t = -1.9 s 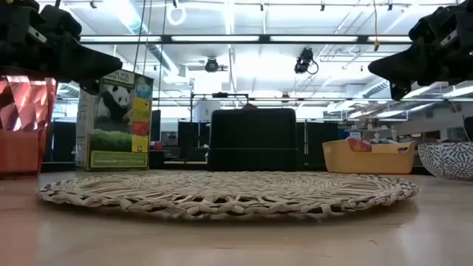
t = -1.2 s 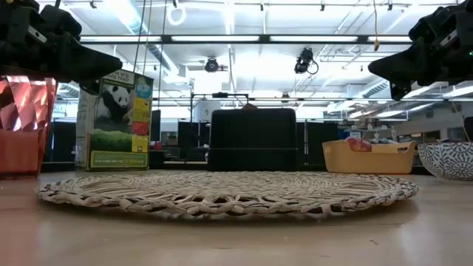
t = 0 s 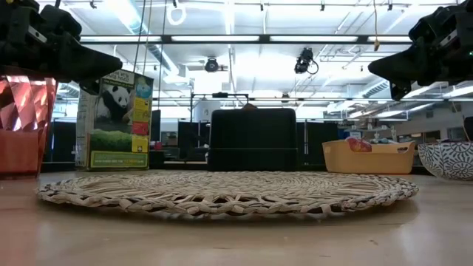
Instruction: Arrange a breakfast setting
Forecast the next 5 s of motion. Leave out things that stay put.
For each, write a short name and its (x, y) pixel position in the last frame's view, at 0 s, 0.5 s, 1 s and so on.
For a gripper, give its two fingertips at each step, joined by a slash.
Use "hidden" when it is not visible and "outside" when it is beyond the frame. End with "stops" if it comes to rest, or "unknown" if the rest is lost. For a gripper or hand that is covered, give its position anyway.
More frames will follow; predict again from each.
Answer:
black and white patterned bowl: (460, 160) (460, 160) (460, 160) (460, 160) (460, 160) (460, 160) (460, 160) (460, 160) (451, 156) (408, 131) (365, 107)
robot's right gripper: (367, 68)/(366, 70) (367, 68)/(366, 70) (367, 68)/(366, 70) (360, 28)/(359, 30) (324, 26)/(324, 27) (333, 36)/(333, 36) (402, 49)/(402, 50) (424, 128)/(431, 127) (434, 151)/(442, 150) (451, 170)/(455, 168) (393, 117)/(393, 117)

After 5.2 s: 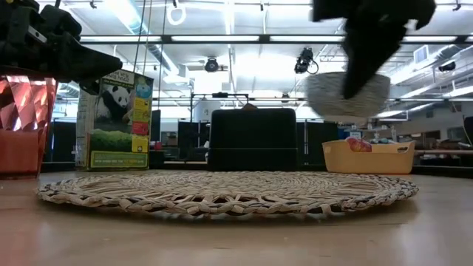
black and white patterned bowl: (348, 98) (289, 121) (241, 142) (238, 153) stops
robot's right gripper: (345, 101)/(344, 101) (268, 140)/(266, 140) (256, 159)/(254, 158) (252, 158)/(245, 155) (246, 86)/(238, 86) (288, 45)/(288, 48) (325, 94)/(337, 96) (348, 127)/(361, 128) (355, 132)/(369, 135) (361, 140)/(371, 143) (365, 139)/(369, 140)

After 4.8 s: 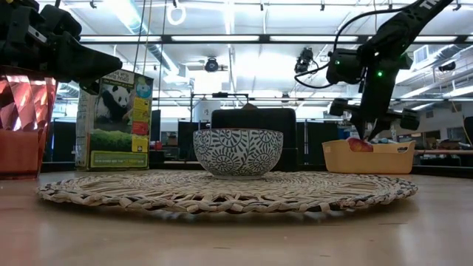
red and yellow apple: (359, 152) (360, 152) (364, 143) (336, 125) (309, 106) (268, 91) (209, 93) (189, 139) (185, 149) stops
robot's right gripper: (364, 139)/(370, 141) (363, 137)/(365, 137) (361, 123)/(363, 123) (342, 97)/(343, 97) (311, 78)/(312, 78) (264, 62)/(265, 63) (209, 64)/(210, 65) (185, 109)/(186, 110) (180, 115)/(186, 117) (177, 36)/(186, 43) outside

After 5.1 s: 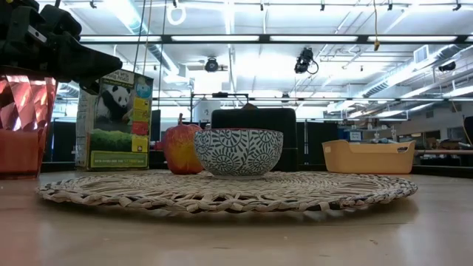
panda cereal box: (115, 117) (115, 117) (115, 117) (115, 117) (115, 117) (114, 117) (111, 116) (108, 106) (122, 66) hidden hidden
robot's left gripper: (121, 65)/(118, 62) (121, 57)/(119, 53) (132, 45)/(132, 43) (139, 32)/(144, 26) (125, 42)/(136, 41) (106, 65)/(116, 66) (100, 87)/(109, 88) (110, 88)/(110, 88) (123, 24)/(123, 24) outside outside
robot's right gripper: outside outside outside outside outside outside outside outside outside/(243, 19) outside/(239, 22) outside

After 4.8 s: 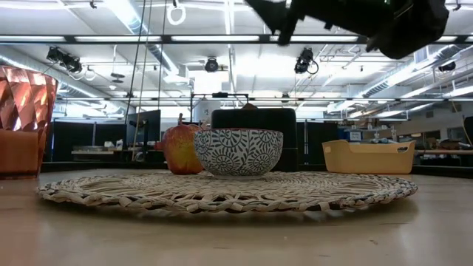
panda cereal box: hidden hidden hidden hidden hidden hidden hidden hidden (296, 0) (304, 9) (320, 31)
robot's left gripper: outside outside outside outside outside outside outside outside outside outside (139, 23)/(131, 9)
robot's right gripper: outside outside outside outside outside outside outside outside outside outside (366, 3)/(352, 25)

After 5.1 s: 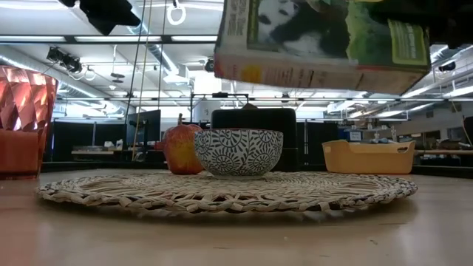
panda cereal box: (324, 35) (333, 41) (330, 45) (331, 51) (334, 57) (336, 54) (339, 52) (338, 43) (344, 48) (333, 41) (327, 34)
robot's left gripper: (140, 20)/(132, 6) (149, 16)/(143, 2) (155, 19)/(150, 6) (156, 18)/(150, 4) (156, 18)/(150, 4) (157, 16)/(151, 2) (157, 15)/(152, 1) (158, 12)/outside (158, 12)/outside outside outside
robot's right gripper: (368, 10)/(354, 31) (373, 11)/(358, 30) (369, 4)/(354, 23) (370, 12)/(356, 30) (371, 13)/(357, 32) (369, 16)/(356, 34) (375, 14)/(361, 32) (382, 2)/(365, 23) (382, 9)/(369, 26) (370, 11)/(360, 27) (365, 9)/(355, 27)

